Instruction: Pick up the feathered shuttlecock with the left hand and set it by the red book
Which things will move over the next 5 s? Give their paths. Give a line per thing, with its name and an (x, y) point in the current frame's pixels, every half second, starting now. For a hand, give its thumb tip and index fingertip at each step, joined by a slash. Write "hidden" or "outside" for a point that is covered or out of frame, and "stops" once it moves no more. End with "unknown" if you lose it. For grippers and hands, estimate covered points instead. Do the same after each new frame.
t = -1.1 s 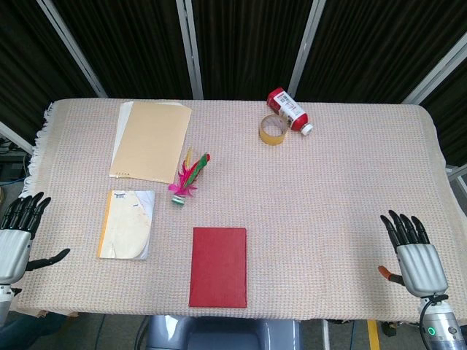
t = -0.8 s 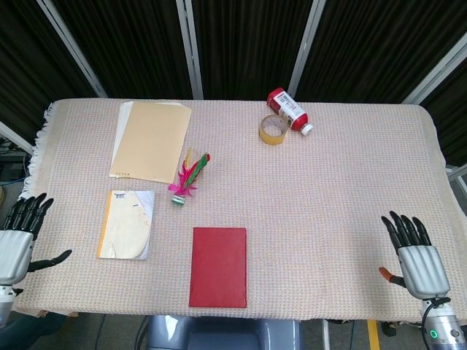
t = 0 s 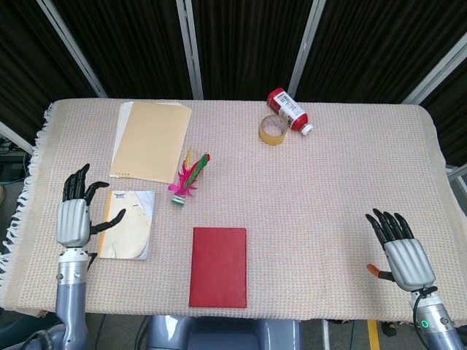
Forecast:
feathered shuttlecock: (188, 179) (188, 179) (188, 179) (189, 179) (195, 179) (192, 178) (189, 179) (191, 179) (195, 180) (199, 182) (195, 182)
left robot hand: (125, 209)/(109, 184) (158, 192)/(140, 172) (185, 186)/(166, 163) (199, 189)/(181, 167) (213, 193)/(197, 171) (210, 191)/(194, 169) (200, 191)/(182, 170) (197, 193)/(179, 173) (206, 194)/(189, 175) (201, 189)/(190, 185) (194, 187)/(191, 189)
right robot hand: (368, 265)/(366, 214) (368, 267)/(366, 216) (370, 265)/(369, 214) (373, 265)/(373, 213) (378, 264)/(379, 211) stops

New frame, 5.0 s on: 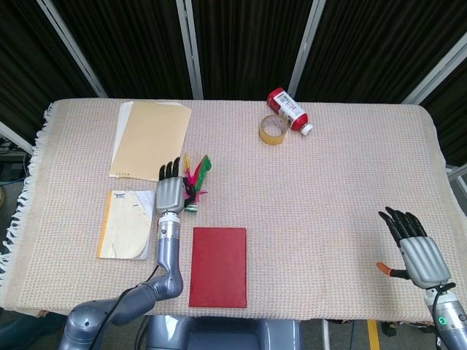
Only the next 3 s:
feathered shuttlecock: (195, 182) (197, 175) (205, 180) (192, 204) (184, 223) (185, 232) (182, 236)
left robot hand: (193, 187)/(190, 189) (195, 185)/(193, 186) (202, 189)/(197, 187) (187, 209)/(183, 209) (179, 226)/(175, 226) (179, 235)/(175, 233) (177, 247)/(170, 224)
right robot hand: (377, 264)/(379, 212) (376, 265)/(377, 213) (376, 265)/(377, 213) (374, 266)/(374, 214) (374, 268)/(373, 216) stops

